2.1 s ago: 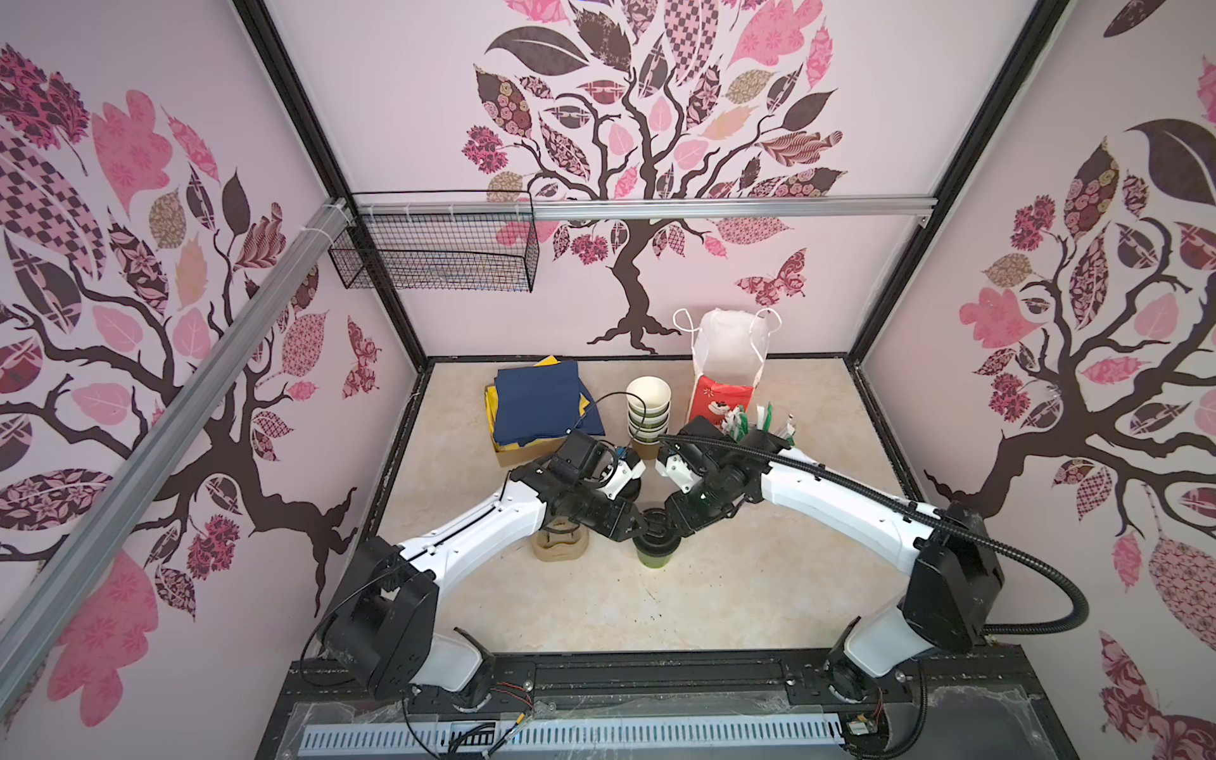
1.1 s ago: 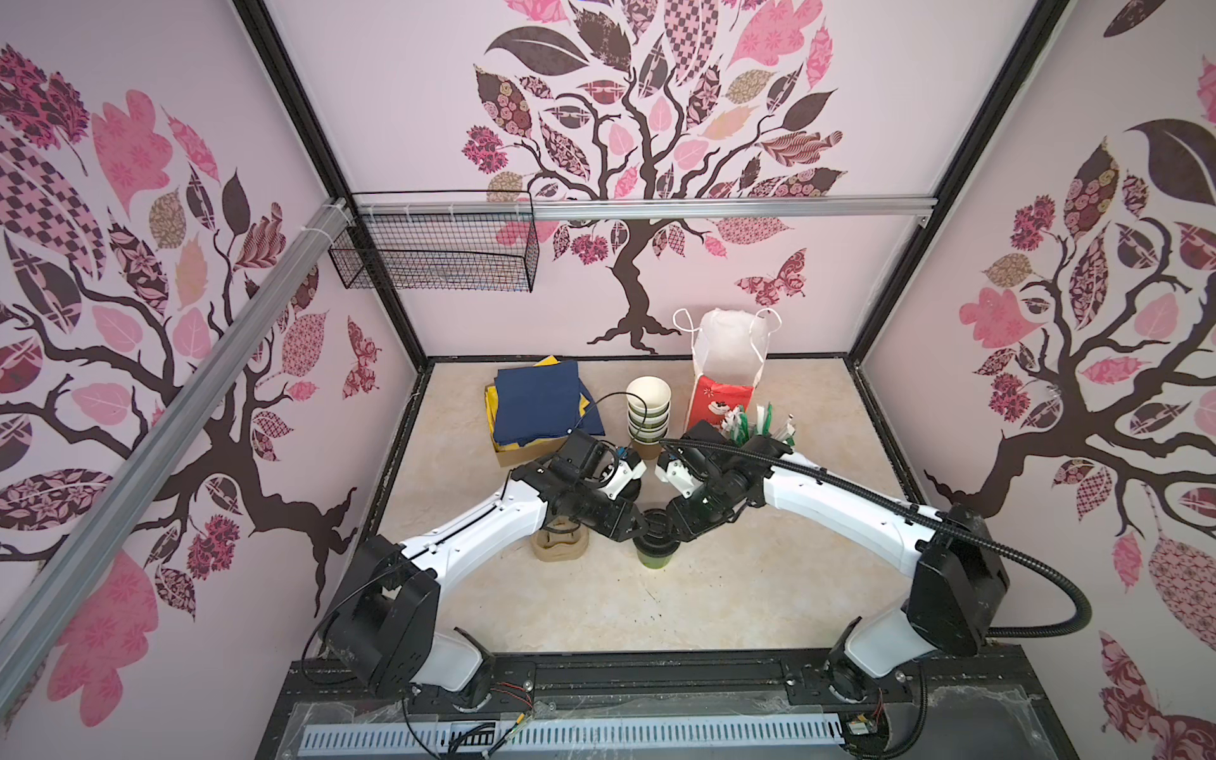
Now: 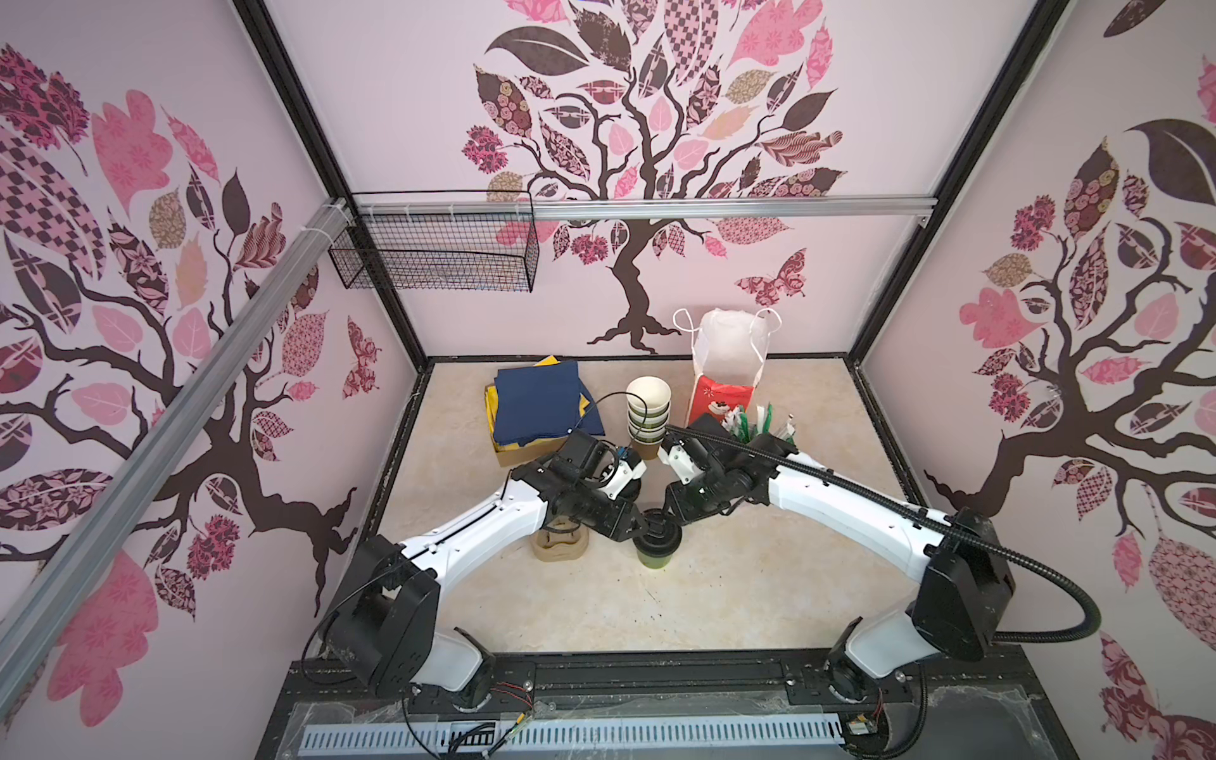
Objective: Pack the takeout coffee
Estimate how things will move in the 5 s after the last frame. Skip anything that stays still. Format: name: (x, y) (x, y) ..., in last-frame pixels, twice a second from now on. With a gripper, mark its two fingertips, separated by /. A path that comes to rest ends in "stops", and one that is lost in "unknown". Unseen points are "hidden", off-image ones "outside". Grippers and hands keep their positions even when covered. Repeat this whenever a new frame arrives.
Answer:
robot's right gripper: (664, 516)/(676, 512) (668, 518)/(675, 516) (668, 522)/(674, 521) (667, 520)/(677, 517) (684, 542)/(697, 534) (679, 541)/(693, 532) (678, 545)/(690, 538) (675, 548)/(687, 541) (670, 552)/(687, 542) stops

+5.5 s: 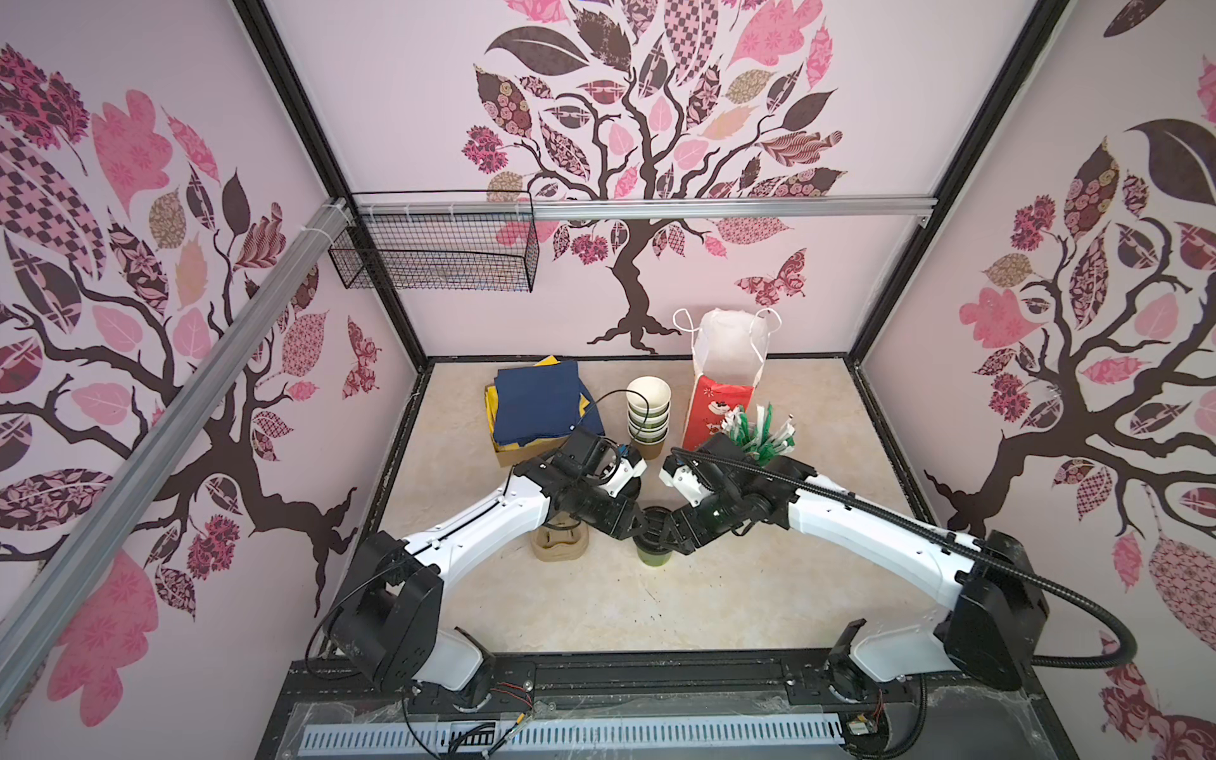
robot's left gripper: (629, 521)/(645, 529) (628, 507)/(650, 517) (611, 442)/(637, 448) (605, 392)/(630, 388) (615, 380)/(636, 379) (620, 382)/(635, 383) (623, 385)/(631, 386) (625, 386)/(630, 386) (628, 383)/(629, 383) (628, 365)/(629, 365) (618, 371)/(619, 371)
robot's right gripper: (661, 543)/(687, 529) (678, 505)/(705, 489) (692, 440)/(725, 430) (675, 424)/(708, 417) (691, 435)/(725, 430) (697, 436)/(731, 431) stops

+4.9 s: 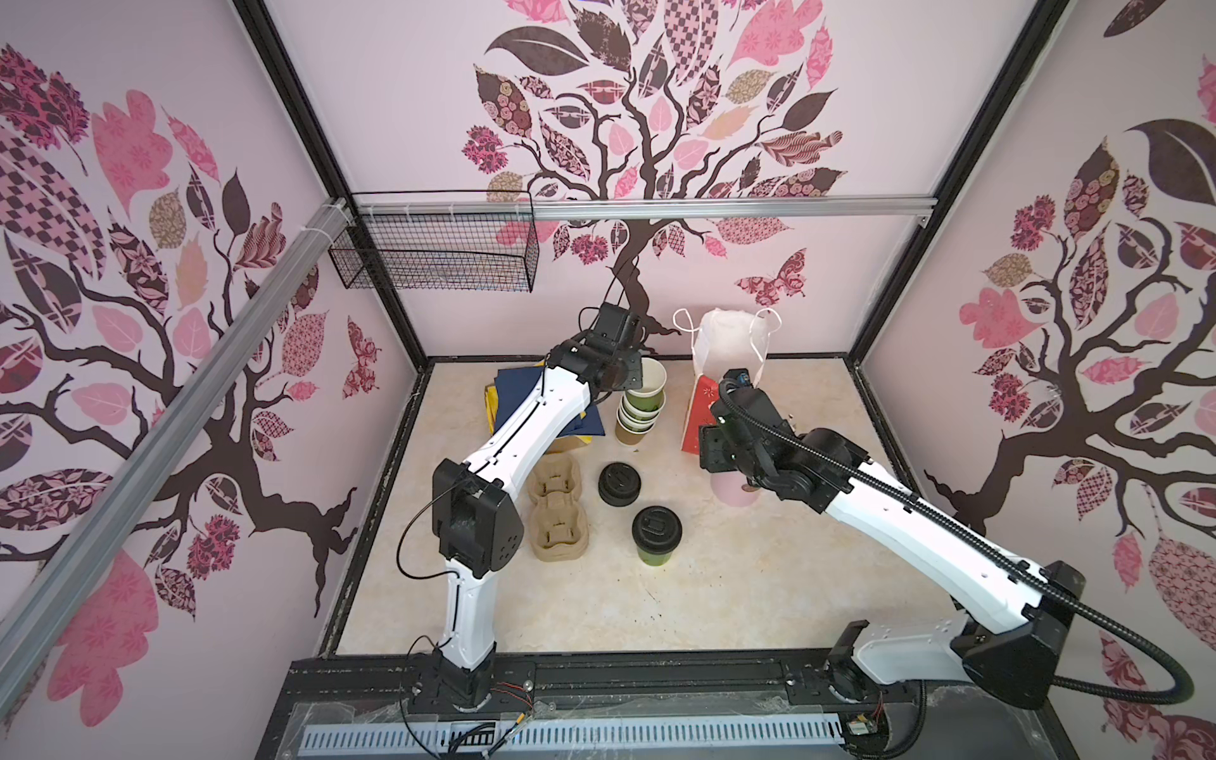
green paper cup: (644, 386) (636, 380) (635, 372) (635, 357) (645, 364) (662, 403) (670, 425) (671, 425) (672, 424) (675, 425) (731, 496)
robot's left gripper: (620, 371)/(621, 371) (610, 366)/(612, 366) (610, 359)/(612, 359) (609, 350)/(610, 350) (605, 334)/(606, 334) (638, 397)/(639, 398) (646, 406)/(647, 406) (648, 406)/(649, 407) (651, 406)/(652, 406) (627, 390)/(661, 401) (551, 393)/(591, 391)
robot's right gripper: (700, 436)/(734, 433) (700, 436)/(734, 434) (701, 437)/(735, 435) (702, 432)/(737, 430) (712, 415)/(749, 413) (725, 388)/(758, 390) (691, 409)/(717, 410) (689, 416)/(704, 417) (692, 416)/(696, 417) (700, 419)/(701, 419) (762, 483)/(763, 482)

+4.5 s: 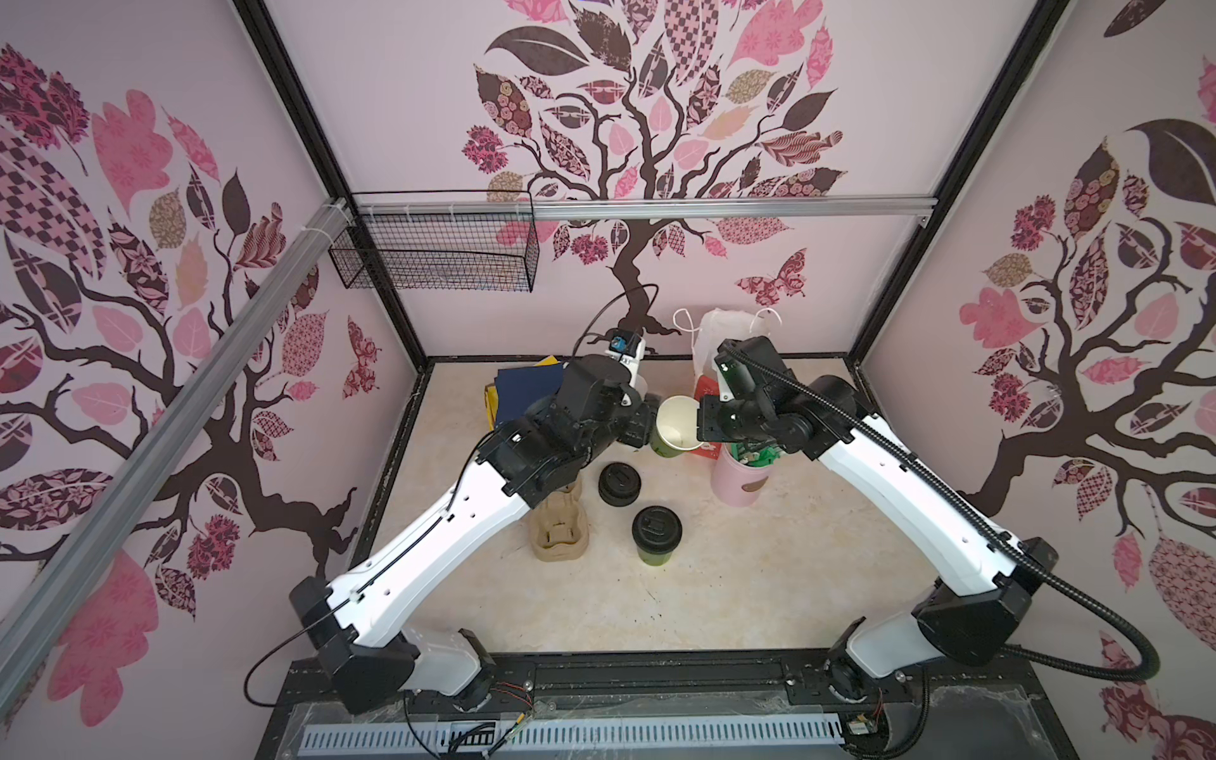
green paper cup: (676, 426) (735, 501) (738, 553) stops
robot's left gripper: (622, 388)/(658, 399) (551, 395)/(591, 392) (547, 401)/(586, 394) (546, 402)/(585, 394) (546, 412)/(585, 405) (489, 419)/(523, 401) (482, 439)/(514, 419) stops
robot's right gripper: (702, 420)/(703, 420) (764, 489)/(765, 489) (759, 544)/(761, 544) (749, 550)/(751, 550) (743, 526)/(768, 525) (691, 460)/(714, 450) (620, 482)/(643, 463) (605, 484)/(635, 464) stops

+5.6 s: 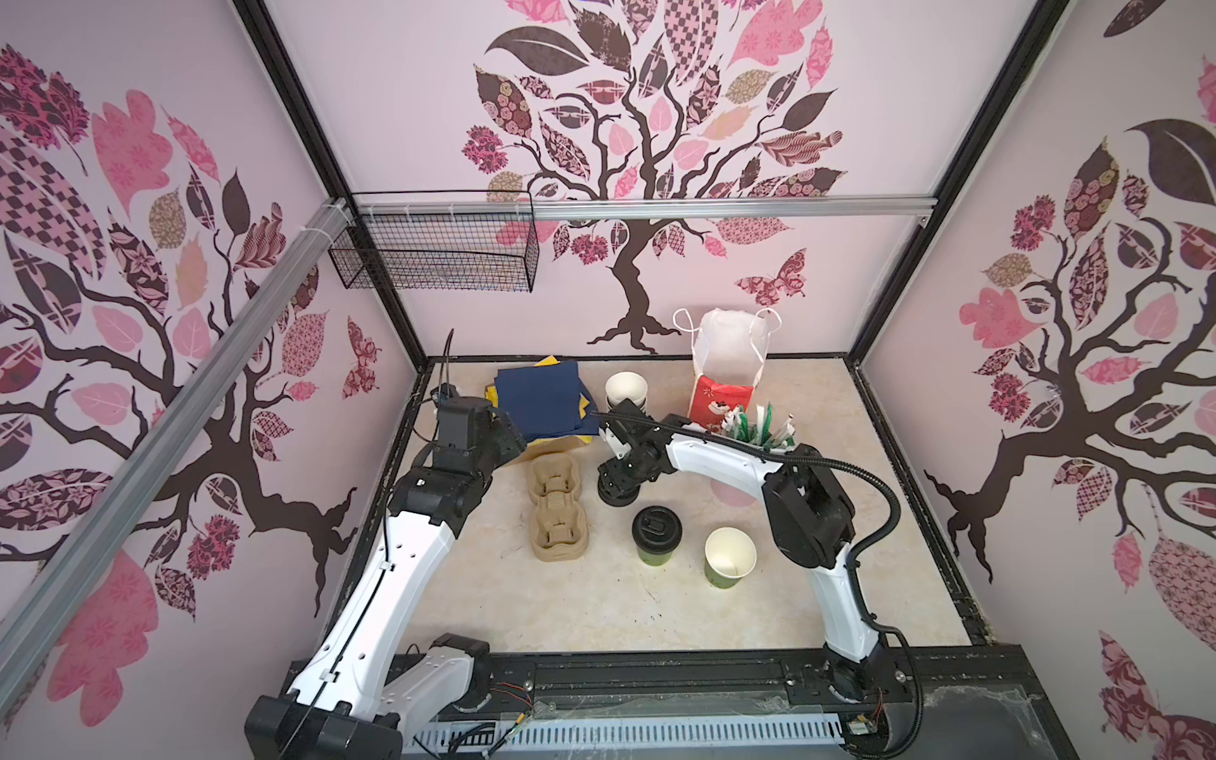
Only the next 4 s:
black cup lid: (619, 483) (618, 480) (621, 476) (626, 471) (638, 458) (695, 492) (737, 547) stops
robot's right gripper: (605, 486)/(633, 472) (606, 485)/(631, 472) (608, 481)/(634, 468) (610, 481)/(636, 467) (622, 467)/(650, 452) (684, 499)/(715, 481) (724, 553)/(757, 536) stops

